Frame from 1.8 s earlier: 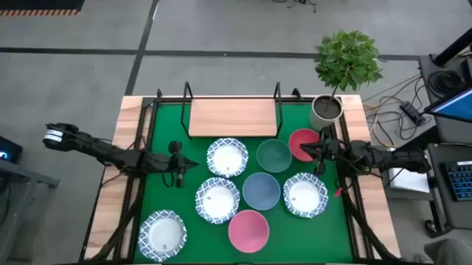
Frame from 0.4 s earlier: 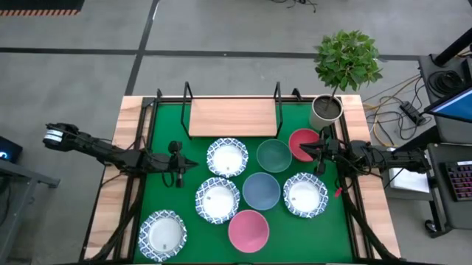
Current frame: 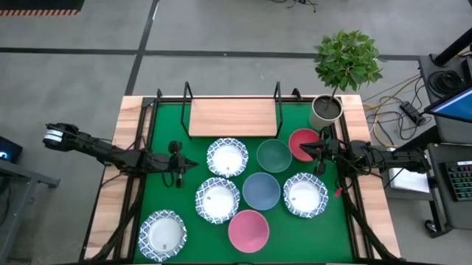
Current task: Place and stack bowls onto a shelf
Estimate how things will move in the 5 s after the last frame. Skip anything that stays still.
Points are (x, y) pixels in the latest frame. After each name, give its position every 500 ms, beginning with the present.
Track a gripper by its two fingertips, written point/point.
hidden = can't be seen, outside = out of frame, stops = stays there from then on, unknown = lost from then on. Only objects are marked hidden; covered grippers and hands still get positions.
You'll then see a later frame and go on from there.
robot's left gripper: (199, 164)/(199, 164) (199, 164)/(199, 164) (199, 164)/(199, 164) (202, 160)/(202, 160) (199, 151)/(199, 151) (226, 178)/(226, 178) (234, 204)/(234, 204) (240, 207)/(240, 213) (240, 208)/(241, 219) (240, 215)/(240, 215) (242, 204)/(242, 204)
robot's right gripper: (298, 148)/(298, 147) (298, 148)/(298, 147) (298, 148)/(298, 147) (300, 140)/(300, 140) (295, 137)/(295, 136) (289, 149)/(289, 148) (291, 154)/(291, 153) stops

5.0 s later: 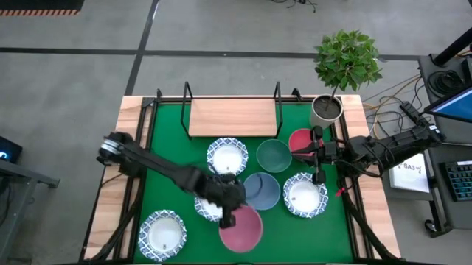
pink bowl: (240, 228) (232, 137) (225, 113) (222, 111) (222, 112) (220, 113) (215, 113) stops
robot's left gripper: (242, 204)/(242, 204) (224, 110)/(225, 111) (214, 100)/(214, 100) (211, 101)/(212, 102) (210, 97)/(214, 100) (221, 114)/(222, 115) (203, 112)/(203, 112) (206, 109)/(206, 109) (228, 153)/(228, 153) (209, 182)/(209, 182) (206, 180)/(206, 180)
robot's right gripper: (292, 154)/(292, 153) (292, 154)/(292, 153) (291, 155)/(291, 154) (291, 156)/(291, 154) (291, 156)/(291, 154) (291, 156)/(290, 155) (291, 156)/(290, 155) (290, 157)/(289, 155) (270, 168)/(270, 167) (254, 167)/(254, 166) (263, 158)/(263, 157)

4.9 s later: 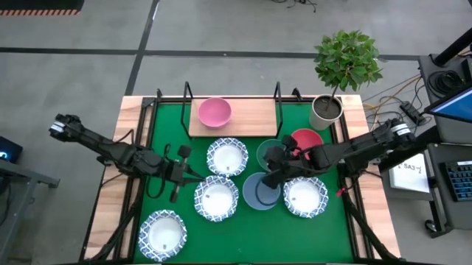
robot's left gripper: (206, 180)/(206, 180) (204, 179)/(204, 179) (199, 178)/(199, 178) (195, 173)/(195, 173) (192, 157)/(192, 157) (191, 149)/(191, 149) stops
robot's right gripper: (263, 158)/(264, 157) (259, 160)/(260, 159) (251, 159)/(252, 158) (248, 157)/(250, 154) (241, 159)/(246, 150) (243, 165)/(249, 158) (263, 166)/(267, 158) (258, 165)/(263, 158) (257, 165)/(262, 158) (257, 163)/(263, 156) (257, 161)/(261, 156)

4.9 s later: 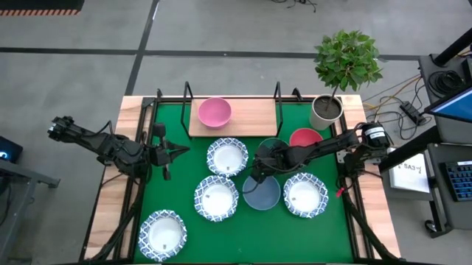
green bowl: (274, 154) (271, 151) (269, 149) (254, 130) (238, 108) (224, 102) (216, 105) (212, 111) stops
robot's left gripper: (190, 148)/(190, 148) (190, 148)/(190, 148) (190, 147)/(190, 147) (190, 147)/(190, 147) (187, 141)/(187, 141) (187, 141)/(187, 141) (186, 140)/(186, 140) (181, 134)/(181, 134) stops
robot's right gripper: (257, 161)/(262, 156) (258, 160)/(259, 158) (258, 157)/(258, 157) (246, 146)/(246, 146) (230, 120)/(230, 119) (217, 119)/(217, 119) (208, 119)/(208, 119) (208, 120)/(208, 119) (207, 120)/(209, 115) (201, 113)/(202, 112) (202, 117)/(202, 117)

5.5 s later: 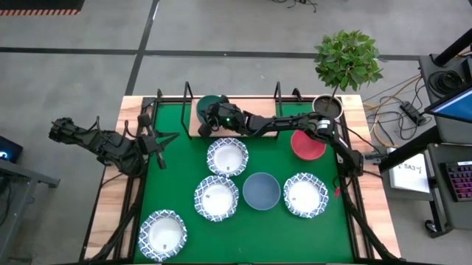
robot's left gripper: (180, 134)/(180, 134) (180, 134)/(180, 134) (187, 135)/(187, 135) (202, 109)/(202, 109) (202, 103)/(202, 103) (199, 97)/(199, 97) (199, 101)/(199, 101) (197, 104)/(197, 104) (211, 141)/(211, 141) (214, 171)/(213, 172) (231, 172)/(230, 178)
robot's right gripper: (199, 111)/(199, 111) (200, 112)/(200, 112) (218, 134)/(218, 134) (246, 151)/(246, 151) (248, 154)/(248, 154) (249, 154)/(249, 154) (249, 155)/(249, 155) (250, 160)/(250, 160) (258, 172)/(258, 172) (265, 178)/(265, 178) (266, 179)/(266, 179)

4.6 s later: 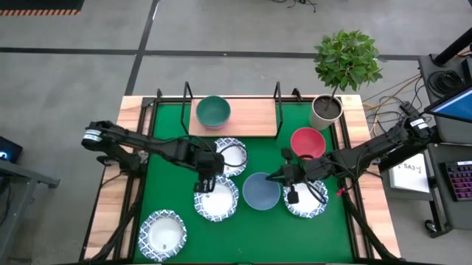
blue and white patterned dish: (227, 158) (228, 157) (230, 157) (235, 156) (250, 135) (253, 120) (255, 118) (255, 119) (255, 119) (255, 114) (255, 110)
robot's left gripper: (216, 170)/(215, 173) (232, 173)/(231, 178) (234, 170)/(234, 174) (233, 170)/(233, 171) (243, 149)/(243, 149) (250, 133)/(250, 133) (249, 125)/(248, 131) (247, 143)/(246, 149) (231, 158)/(230, 162) (212, 160)/(212, 163) (209, 163)/(209, 166)
robot's right gripper: (266, 179)/(266, 179) (266, 179)/(266, 179) (266, 179)/(266, 179) (266, 179)/(266, 179) (266, 179)/(266, 179) (266, 179)/(266, 179) (267, 179)/(267, 179) (266, 174)/(266, 174) (259, 155)/(259, 155) (255, 143)/(255, 143) (255, 136)/(255, 136)

